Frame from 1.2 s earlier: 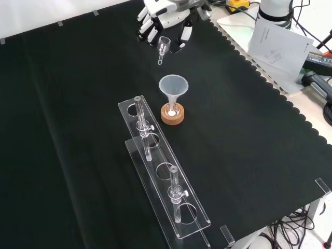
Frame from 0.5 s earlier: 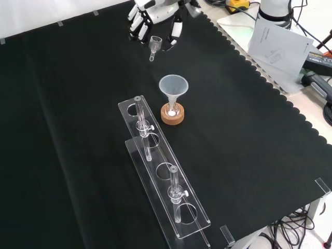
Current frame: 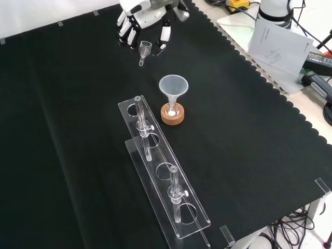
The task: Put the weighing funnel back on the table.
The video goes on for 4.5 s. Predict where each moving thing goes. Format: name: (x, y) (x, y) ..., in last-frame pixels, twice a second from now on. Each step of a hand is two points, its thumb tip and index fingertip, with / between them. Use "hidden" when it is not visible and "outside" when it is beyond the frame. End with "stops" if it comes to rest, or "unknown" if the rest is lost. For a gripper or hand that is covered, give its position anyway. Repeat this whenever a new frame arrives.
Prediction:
glass weighing funnel: (144, 51) (138, 61) (131, 72) (126, 82) (128, 91) (130, 98) (132, 102) stops
robot hand: (154, 54)/(137, 47) (149, 64)/(131, 58) (143, 74)/(125, 69) (139, 83)/(120, 80) (140, 92)/(121, 89) (142, 98)/(124, 96) (143, 101)/(125, 99) (144, 102)/(124, 99) (143, 98)/(116, 97) (143, 95)/(108, 95)

